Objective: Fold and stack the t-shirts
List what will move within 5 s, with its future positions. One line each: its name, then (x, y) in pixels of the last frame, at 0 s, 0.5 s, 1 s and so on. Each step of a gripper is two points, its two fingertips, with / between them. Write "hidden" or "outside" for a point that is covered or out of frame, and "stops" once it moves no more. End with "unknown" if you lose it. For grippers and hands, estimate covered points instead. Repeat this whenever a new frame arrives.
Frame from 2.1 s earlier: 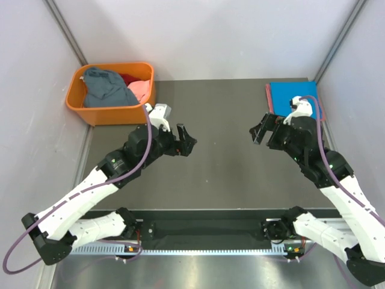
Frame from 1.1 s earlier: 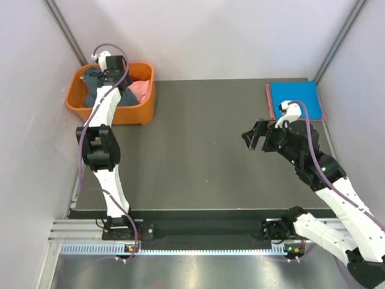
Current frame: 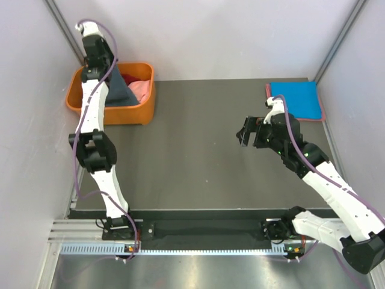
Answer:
grey-blue t-shirt: (113, 88) (148, 97) (150, 98) (150, 98) (150, 98) (149, 98) (147, 88) (154, 69) (166, 100) (191, 160) (199, 164)
robot's left gripper: (110, 54)/(110, 54) outside (147, 77)/(154, 76) (147, 132)/(160, 127) (150, 126)/(161, 122) (154, 116)/(154, 116) (152, 79)/(152, 79) (155, 21)/(155, 21) (164, 48)/(164, 48) (217, 136)/(217, 136) (185, 143)/(193, 144)
robot's right gripper: (238, 133)/(259, 133) (247, 131)/(270, 132) (246, 140)/(267, 141) (240, 143)/(261, 143) (242, 141)/(263, 142) (242, 144)/(263, 145) (240, 144)/(261, 146) (239, 145)/(260, 147) (245, 146)/(264, 149) (252, 149)/(269, 159) (242, 164)/(254, 174)

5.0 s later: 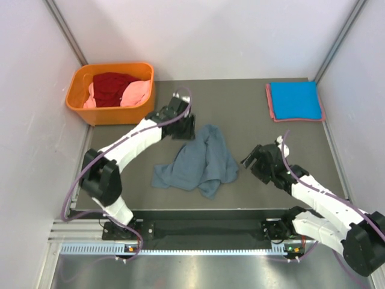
grey-blue t-shirt: (199, 164) (199, 164) (205, 163) (217, 161) (220, 160) (226, 155) (230, 151) (229, 154) stops
robot's left gripper: (186, 139)/(195, 139) (179, 179)/(190, 180) (178, 167)/(178, 167) (191, 174)/(200, 177) (204, 186)/(204, 186) (183, 161)/(183, 161) (170, 157)/(170, 157) (177, 159)/(177, 159) stops
robot's right gripper: (242, 162)/(255, 172) (229, 171)/(239, 179) (252, 164)/(252, 164) (280, 159)/(280, 159) (278, 157)/(278, 157) (295, 148)/(295, 148) (292, 123)/(298, 127) (265, 160)/(270, 165) (250, 165)/(253, 169) (249, 165)/(252, 171) (250, 167)/(253, 173)

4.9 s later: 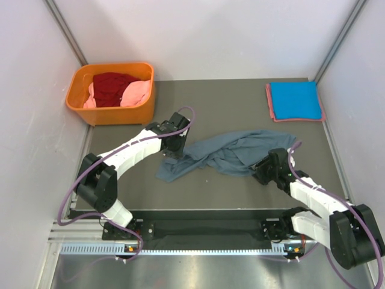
robot's right gripper: (249, 167)/(253, 173) (253, 169)/(253, 170) (257, 166)/(258, 167) (256, 164)/(259, 168) (254, 166)/(258, 169) (255, 167)/(257, 169) (259, 164)/(260, 164) (252, 166)/(254, 169) (251, 168)/(253, 171) (251, 167)/(252, 168) (258, 164)/(258, 164)

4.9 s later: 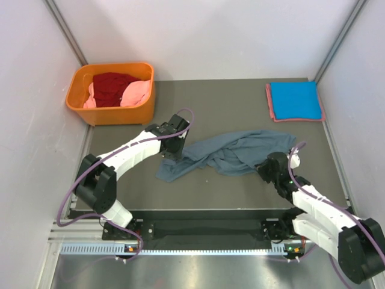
grey-blue t-shirt: (229, 154) (226, 150) (223, 149) (229, 154) (223, 151) (223, 151) (223, 151) (223, 151) (223, 151) (226, 140) (228, 137)
robot's left gripper: (176, 159)/(176, 159) (174, 132)/(174, 132) (177, 124)/(177, 124) (173, 138)/(174, 138) (163, 128)/(168, 128) (175, 136)/(180, 135) (172, 141)/(178, 139) (172, 140)/(176, 138) (174, 137)/(174, 137) (165, 100)/(165, 100) (123, 91)/(123, 91)
robot's right gripper: (256, 165)/(256, 165) (304, 125)/(304, 125) (315, 120)/(315, 120) (312, 133)/(312, 133) (302, 138)/(302, 138) (298, 137)/(298, 137) (296, 136)/(296, 136) (295, 136)/(295, 136) (294, 137)/(294, 137) (306, 114)/(306, 114) (374, 131)/(374, 131)

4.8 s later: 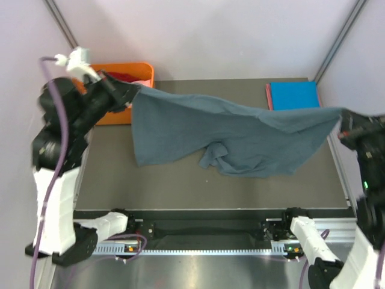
grey-blue t-shirt: (229, 132) (227, 145) (233, 125) (286, 64) (228, 119) (224, 140) (224, 141) (224, 142) (223, 140) (222, 137) (222, 132)
robot's left gripper: (139, 85)/(139, 85) (126, 94)/(126, 94) (180, 57)/(180, 57) (166, 54)/(166, 54) (157, 131)/(157, 131) (150, 171)/(150, 171) (145, 172)/(145, 172) (149, 176)/(149, 176) (150, 171)/(150, 171) (150, 158)/(150, 158) (149, 151)/(149, 151)
robot's right gripper: (347, 108)/(347, 108) (371, 119)/(371, 119) (309, 20)/(309, 20) outside (304, 137)/(304, 137) (294, 175)/(294, 175) (294, 181)/(294, 181) (298, 183)/(298, 183) (292, 166)/(292, 166) (286, 151)/(286, 151) (282, 135)/(282, 135)

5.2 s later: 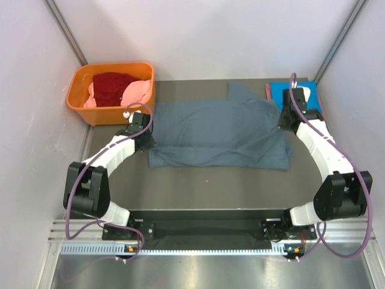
grey-blue t-shirt: (222, 131) (222, 129) (222, 128) (222, 128) (222, 128) (223, 129) (224, 129) (225, 135) (225, 137) stops
robot's left gripper: (151, 146)/(151, 146) (152, 142)/(152, 142) (153, 139)/(153, 139) (157, 140)/(165, 139) (158, 165)/(166, 163) (154, 166)/(163, 163) (158, 160)/(158, 160) (159, 175)/(159, 175) (154, 165)/(163, 164) (159, 155)/(167, 155) (159, 155)/(163, 155)
robot's right gripper: (286, 126)/(286, 126) (286, 123)/(286, 123) (284, 121)/(284, 121) (268, 114)/(274, 115) (283, 151)/(290, 155) (282, 155)/(287, 159) (290, 161)/(291, 161) (299, 169)/(299, 169) (296, 168)/(302, 173) (271, 158)/(278, 163) (260, 158)/(266, 163)

